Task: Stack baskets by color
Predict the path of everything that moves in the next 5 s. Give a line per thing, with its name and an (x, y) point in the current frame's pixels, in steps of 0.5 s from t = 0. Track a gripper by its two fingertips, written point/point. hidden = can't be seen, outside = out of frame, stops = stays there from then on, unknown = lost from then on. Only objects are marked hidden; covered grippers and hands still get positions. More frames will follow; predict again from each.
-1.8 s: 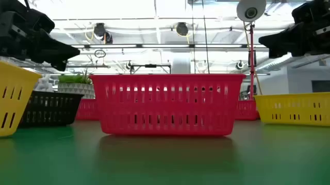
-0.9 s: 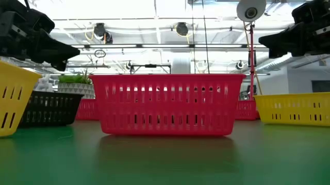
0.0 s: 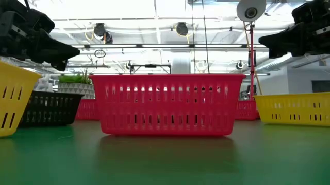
robot's left gripper: (79, 52)/(78, 51) (79, 52)/(78, 51) (79, 52)/(78, 51) (79, 52)/(78, 51) (79, 52)/(78, 51) (80, 53)/(79, 51) (80, 53)/(79, 52) (80, 53)/(79, 52) (76, 9)/(74, 6) outside outside
robot's right gripper: (261, 43)/(261, 43) (261, 43)/(261, 43) (261, 43)/(261, 43) (261, 43)/(261, 43) (261, 34)/(261, 34) (261, 5)/(261, 5) outside outside stops

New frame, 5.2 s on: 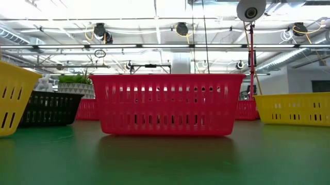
robot's right gripper: outside outside outside (245, 13)/(245, 13) (279, 41)/(279, 43) (303, 47)/(298, 53) outside/(328, 58) outside/(327, 78) (321, 93)/(317, 89) (318, 97)/(316, 94) (323, 103)/(322, 101)

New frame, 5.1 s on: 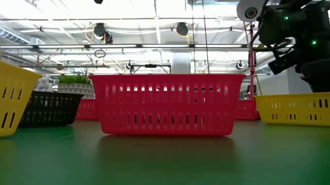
yellow plastic basket: (299, 109) (301, 110) (277, 86) (249, 57) (221, 27) (200, 35) (184, 53) (176, 65) (169, 76) (166, 82) (166, 86)
robot's right gripper: (322, 102)/(321, 101) (320, 100)/(320, 100) (293, 78)/(293, 78) (259, 45)/(259, 45) (236, 32)/(236, 32) (214, 38)/(214, 38) (192, 53)/(192, 53) (178, 67)/(178, 67) (179, 80)/(179, 80) (181, 83)/(181, 84) (180, 87)/(180, 87)

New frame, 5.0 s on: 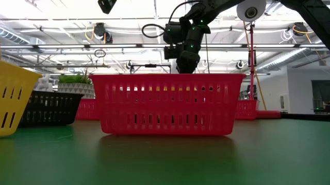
robot's right gripper: (180, 87)/(180, 87) (179, 88)/(179, 88) (177, 87)/(177, 87) (178, 88)/(178, 88) (177, 85)/(177, 85) (177, 83)/(177, 83) (176, 82)/(176, 82) (177, 82)/(177, 83) (180, 90)/(180, 91) (180, 80)/(181, 81) (188, 78)/(188, 78)

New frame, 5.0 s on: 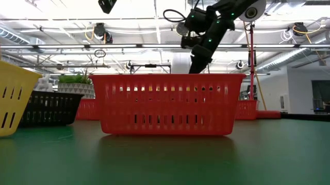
yellow plastic basket: (168, 87) (167, 87) (167, 88) (168, 88) (166, 86) (165, 80) (164, 81) (165, 86) (166, 92) hidden hidden
robot's right gripper: (188, 78)/(188, 78) (185, 79)/(186, 79) (187, 82)/(187, 81) (188, 83)/(188, 83) (186, 78)/(186, 78) (187, 72)/(187, 72) (187, 66)/(187, 66) (188, 75)/(188, 75) (188, 83)/(188, 83) (190, 85)/(190, 87) (192, 74)/(193, 78)

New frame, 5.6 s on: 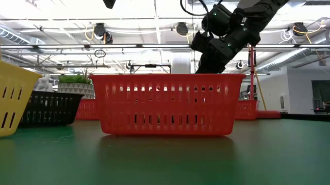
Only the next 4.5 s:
robot's left gripper: outside outside outside outside outside (116, 23)/(116, 22) (94, 62)/(92, 61) (86, 77)/(90, 77) (40, 77)/(45, 74) (18, 79)/(23, 77)
robot's right gripper: (190, 84)/(190, 84) (188, 93)/(188, 93) (192, 97)/(192, 97) (193, 98)/(193, 98) (204, 70)/(204, 70) (229, 49)/(229, 49) (231, 46)/(231, 46) (231, 47)/(231, 47) (232, 52)/(232, 52) (230, 52)/(230, 52)

